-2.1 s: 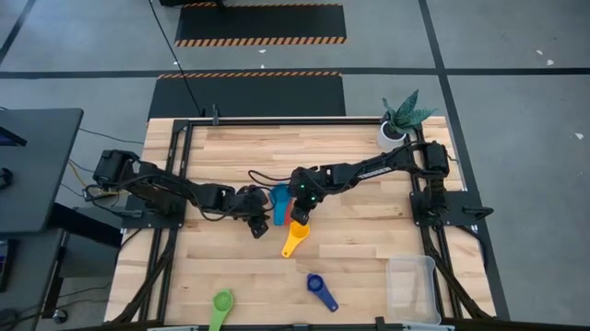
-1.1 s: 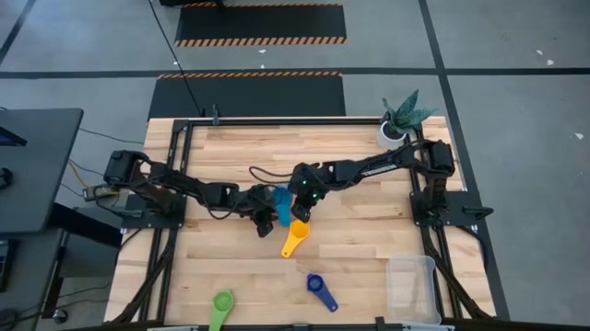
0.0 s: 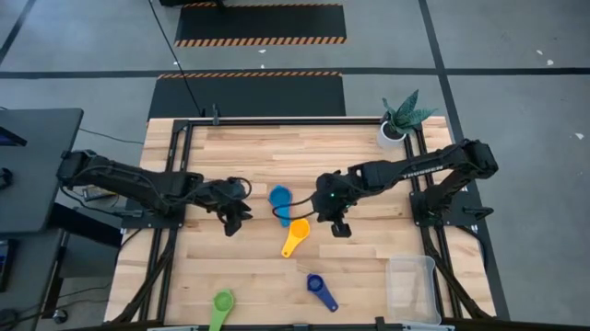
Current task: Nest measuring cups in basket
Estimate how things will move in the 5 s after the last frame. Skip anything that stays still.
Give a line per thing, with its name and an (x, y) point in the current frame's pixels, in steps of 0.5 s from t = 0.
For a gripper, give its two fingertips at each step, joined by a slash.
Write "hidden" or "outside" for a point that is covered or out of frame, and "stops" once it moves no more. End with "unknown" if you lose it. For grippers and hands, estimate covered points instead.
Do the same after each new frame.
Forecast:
yellow measuring cup: (296, 236) (296, 236) (296, 236) (297, 236) (304, 232) (309, 222) (295, 213) (281, 203) (278, 201) stops
robot's left gripper: (251, 211)/(252, 217) (245, 212)/(247, 219) (242, 212)/(244, 219) (241, 212)/(243, 219) (242, 212)/(243, 219) (242, 212)/(243, 219) (241, 212)/(242, 219) (236, 206)/(238, 212) (234, 200)/(235, 206) stops
robot's right gripper: (318, 222)/(318, 221) (312, 232)/(310, 225) (307, 243)/(303, 236) (309, 242)/(305, 236) (314, 235)/(314, 234) (316, 219)/(316, 219) (293, 195)/(292, 194) (287, 199)/(286, 199) (290, 202)/(288, 202) (287, 200)/(284, 199) (283, 199)/(280, 198)

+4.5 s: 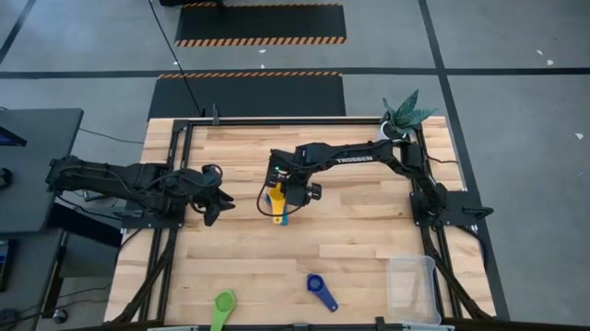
robot's left gripper: (233, 200)/(235, 206) (233, 200)/(235, 206) (233, 200)/(235, 206) (232, 201)/(234, 207) (233, 193)/(237, 198) (243, 195)/(247, 202) (257, 210)/(259, 216) (267, 217)/(268, 224) (268, 222)/(269, 229) (251, 218)/(252, 226) (231, 231)/(231, 238)
robot's right gripper: (287, 200)/(284, 199) (283, 199)/(280, 198) (282, 200)/(278, 199) (285, 197)/(280, 195) (289, 186)/(289, 186) (303, 192)/(303, 192) (296, 209)/(296, 209) (287, 211)/(287, 211) (289, 218)/(289, 218) (294, 212)/(294, 212) (290, 206)/(290, 206)

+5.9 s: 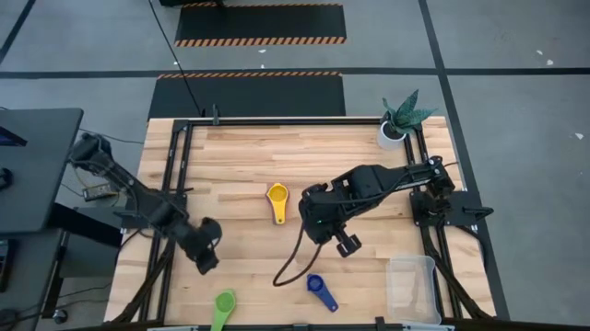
green measuring cup: (222, 309) (222, 309) (222, 309) (222, 309) (222, 312) (224, 310) (231, 290) (241, 256) (257, 225) (271, 201) (274, 202)
robot's left gripper: (212, 262)/(216, 267) (215, 283)/(219, 287) (216, 286)/(217, 287) (219, 284)/(223, 288) (225, 294)/(227, 300) (225, 296)/(226, 297) (236, 282)/(236, 283) (237, 235)/(238, 235) (260, 188)/(261, 188) (273, 188)/(273, 188) (273, 186)/(274, 187)
robot's right gripper: (319, 232)/(319, 232) (318, 233)/(318, 233) (318, 233)/(318, 233) (318, 233)/(318, 233) (317, 233)/(317, 233) (316, 230)/(316, 230) (312, 214)/(312, 214) (311, 185)/(311, 185) (314, 171)/(314, 171) (314, 159)/(314, 159) (315, 158)/(315, 158)

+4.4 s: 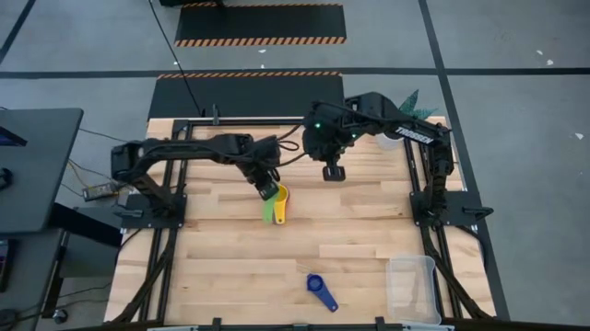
robot's left gripper: (270, 188)/(270, 188) (274, 186)/(274, 187) (272, 185)/(275, 188) (262, 178)/(265, 182) (241, 171)/(244, 176) (228, 180)/(230, 185) (226, 193)/(228, 197) (224, 199)/(226, 204) stops
robot's right gripper: (314, 160)/(314, 160) (315, 158)/(315, 158) (315, 156)/(315, 156) (325, 153)/(325, 153) (338, 186)/(338, 186) (333, 224)/(333, 224) (334, 247)/(334, 247) (339, 262)/(339, 260) (327, 273)/(328, 265) (319, 283)/(320, 275) (315, 284)/(316, 280)

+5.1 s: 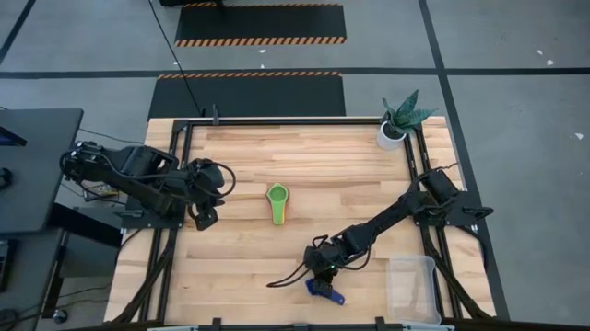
dark blue measuring cup: (324, 291) (313, 268) (300, 246) (288, 224) (276, 202) (277, 202) (275, 203) (274, 203) stops
robot's left gripper: (222, 197)/(224, 203) (222, 196)/(224, 202) (217, 190)/(219, 196) (210, 182)/(212, 188) (210, 182)/(211, 188) (208, 182)/(209, 188) (206, 182)/(208, 188) (205, 182)/(207, 188) (205, 182)/(207, 188) (206, 182)/(207, 188) (224, 193)/(225, 199)
robot's right gripper: (315, 282)/(316, 281) (305, 256)/(305, 255) (286, 207)/(287, 207) (281, 189)/(281, 189) (281, 191)/(282, 191) (284, 192)/(287, 192) (275, 193)/(280, 192) (279, 193)/(281, 193) (279, 195)/(282, 194) (285, 189)/(285, 189) (299, 182)/(299, 182)

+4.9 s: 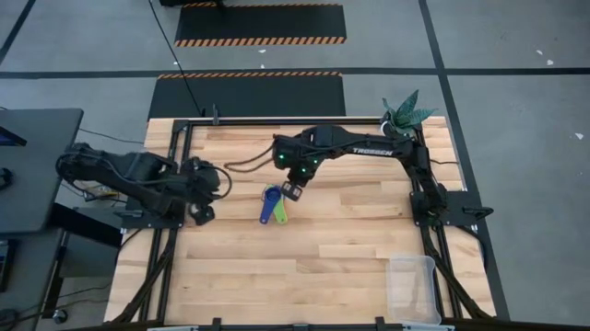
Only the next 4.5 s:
robot's left gripper: (218, 191)/(220, 196) (243, 202)/(245, 207) (253, 205)/(255, 209) (258, 208)/(260, 212) (267, 213)/(268, 217) (264, 215)/(265, 219) (266, 215)/(267, 220) (270, 217)/(271, 221) (264, 219)/(265, 224) (255, 216)/(256, 220)
robot's right gripper: (293, 182)/(293, 182) (301, 191)/(301, 191) (292, 202)/(292, 202) (283, 203)/(283, 203) (279, 207)/(279, 207) (288, 202)/(288, 202) (286, 213)/(286, 213) (278, 214)/(278, 214) (282, 214)/(282, 214) (289, 203)/(289, 203)

